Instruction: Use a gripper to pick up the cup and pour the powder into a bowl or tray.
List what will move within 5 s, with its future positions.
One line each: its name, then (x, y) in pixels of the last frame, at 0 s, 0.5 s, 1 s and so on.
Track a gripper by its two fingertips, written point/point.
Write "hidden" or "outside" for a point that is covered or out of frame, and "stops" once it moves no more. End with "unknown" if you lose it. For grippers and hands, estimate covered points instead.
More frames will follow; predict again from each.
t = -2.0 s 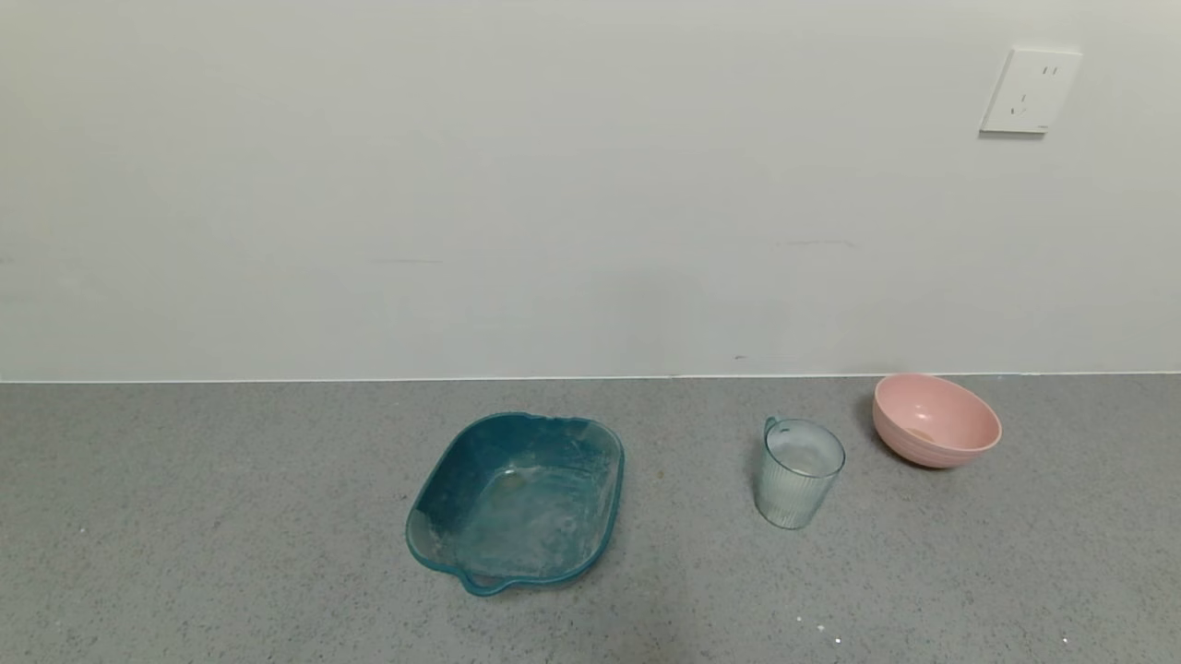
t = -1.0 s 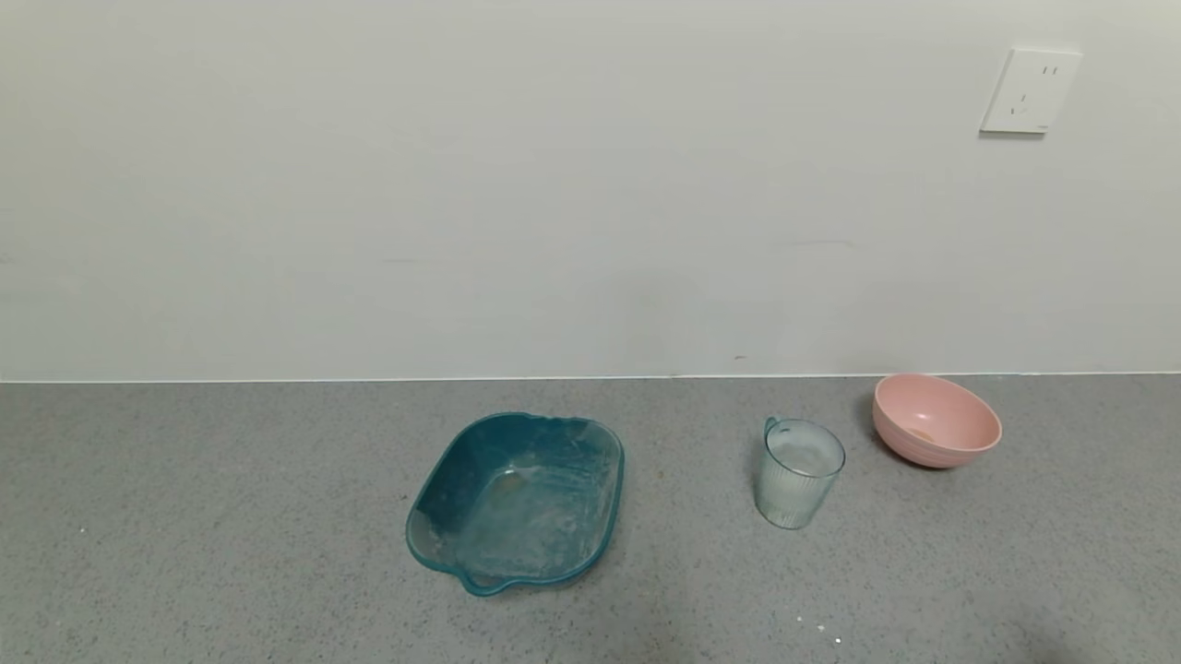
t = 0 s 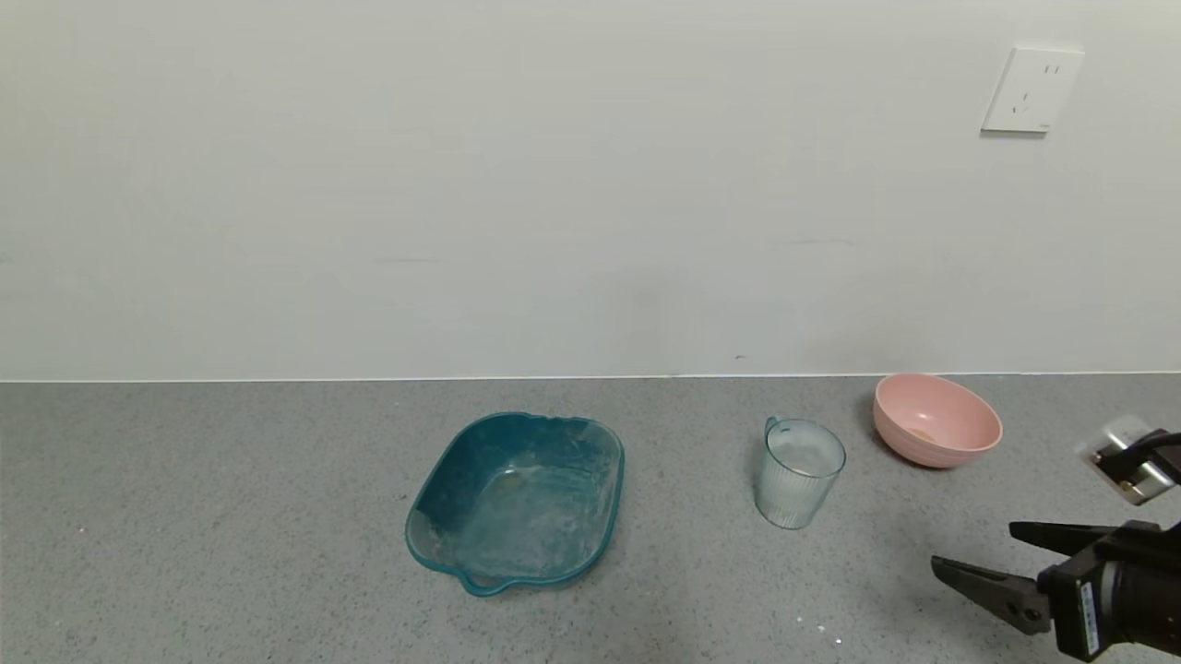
clear blue-tinted cup: (799, 472) (799, 472) (799, 472) (799, 472) (793, 467) (787, 459) (787, 455) (795, 440) (824, 400) (916, 356) (985, 340)
robot's right gripper: (941, 562)/(1016, 527) (857, 528)/(923, 497) (803, 513)/(864, 485) (780, 501)/(838, 476) (763, 494)/(818, 471) (754, 485)/(809, 463) (759, 478)/(801, 461) (763, 465)/(805, 449) (788, 428)/(833, 413) (873, 384)/(925, 368) (977, 365)/(1038, 344)

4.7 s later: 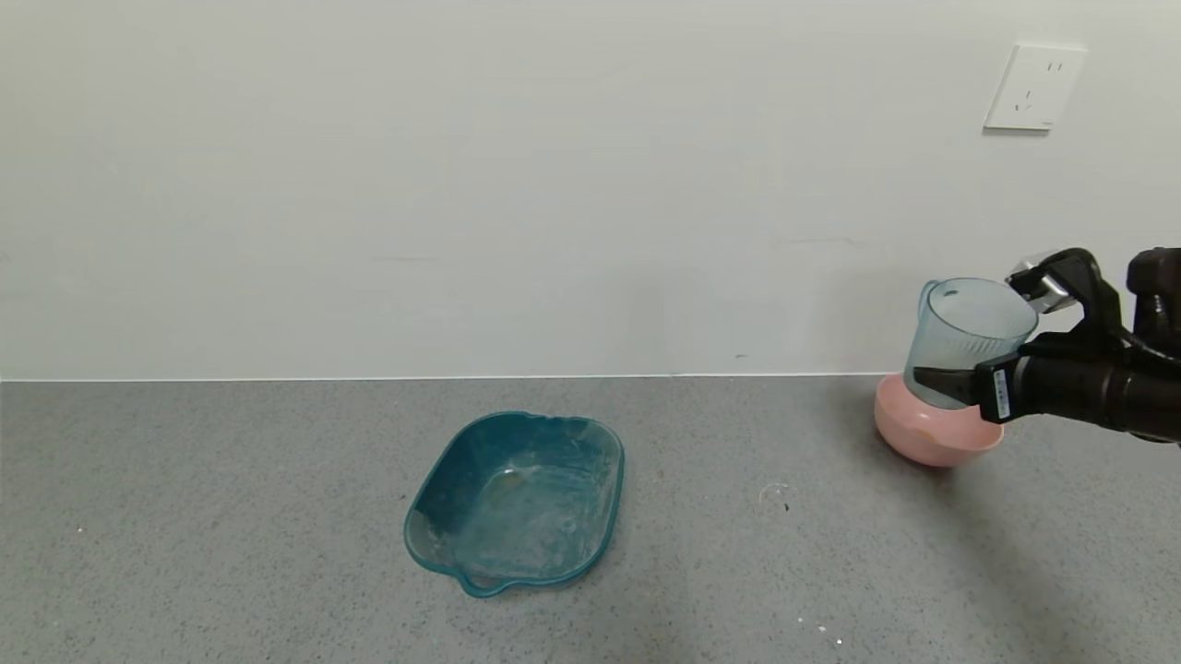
clear blue-tinted cup: (967, 341) (1001, 339) (1031, 338) (1028, 337) (1035, 326) (1029, 338) (1024, 338) (1005, 338) (995, 344) (1002, 345) (1007, 358)
robot's right gripper: (925, 372)/(981, 355) (1004, 367)/(1066, 342) (1005, 382)/(1062, 347) (1031, 378)/(1080, 332) (1046, 364)/(1087, 315) (1052, 365)/(1078, 313) (1052, 359)/(1066, 306) (1033, 357)/(1038, 306) (1010, 363)/(1010, 313) (1025, 365)/(1030, 314) (1026, 382)/(1048, 331)

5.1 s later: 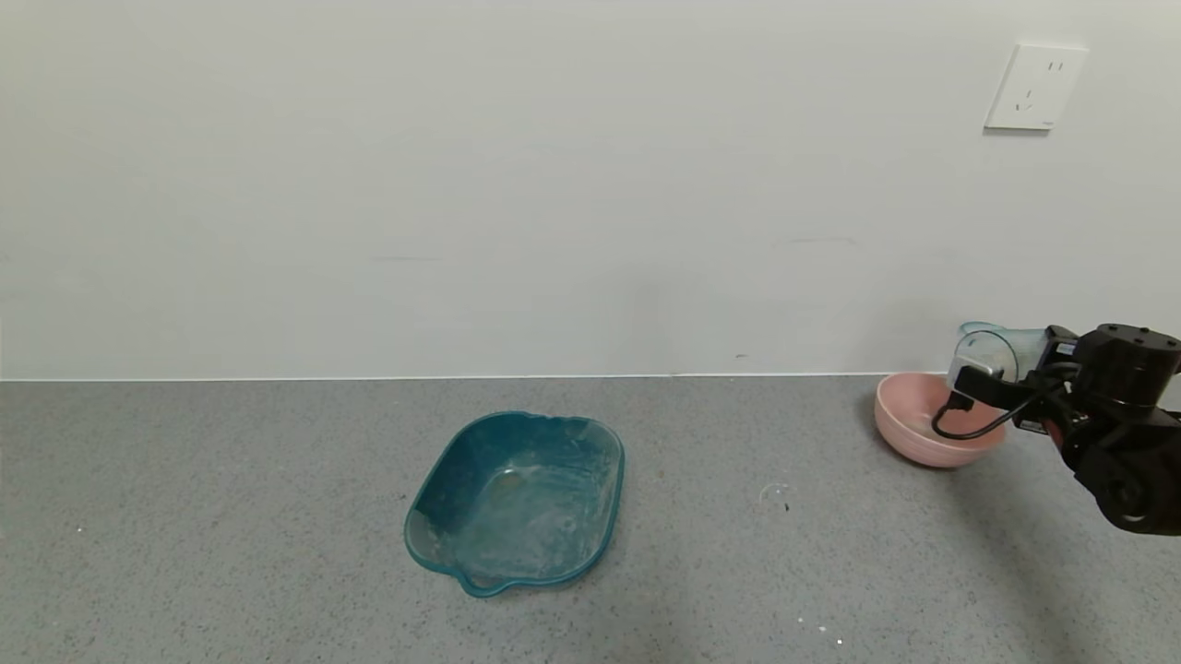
clear blue-tinted cup: (1008, 360) (1020, 364) (989, 372) (935, 371) (882, 380) (846, 398) (827, 424) (812, 452) (808, 463) stops
robot's right gripper: (1028, 384)/(1052, 333) (1036, 394)/(1077, 346) (983, 409)/(1040, 369) (919, 409)/(981, 375) (857, 415)/(918, 389) (817, 437)/(872, 412) (787, 451)/(840, 429) (781, 485)/(831, 462) (781, 492)/(830, 469) stops

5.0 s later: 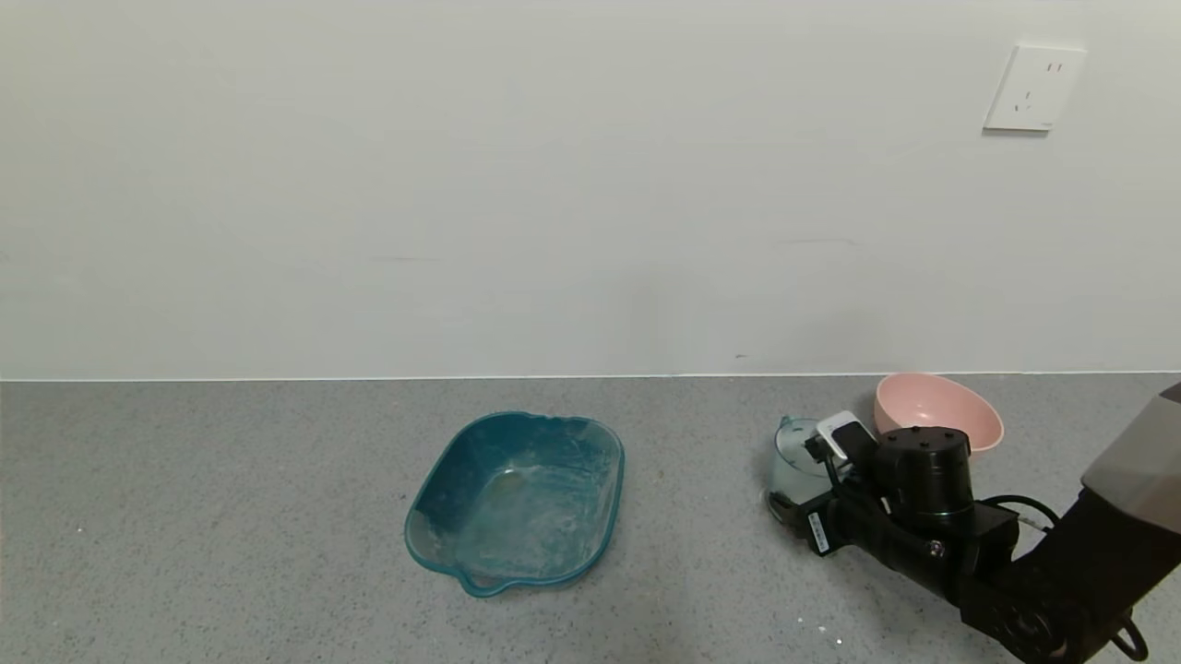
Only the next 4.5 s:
robot's right gripper: (777, 497)/(834, 470) (775, 504)/(837, 474) (784, 505)/(851, 473) (815, 491)/(891, 461) (863, 481)/(950, 451) (924, 480)/(1028, 450) (1072, 534)/outside outside outside outside

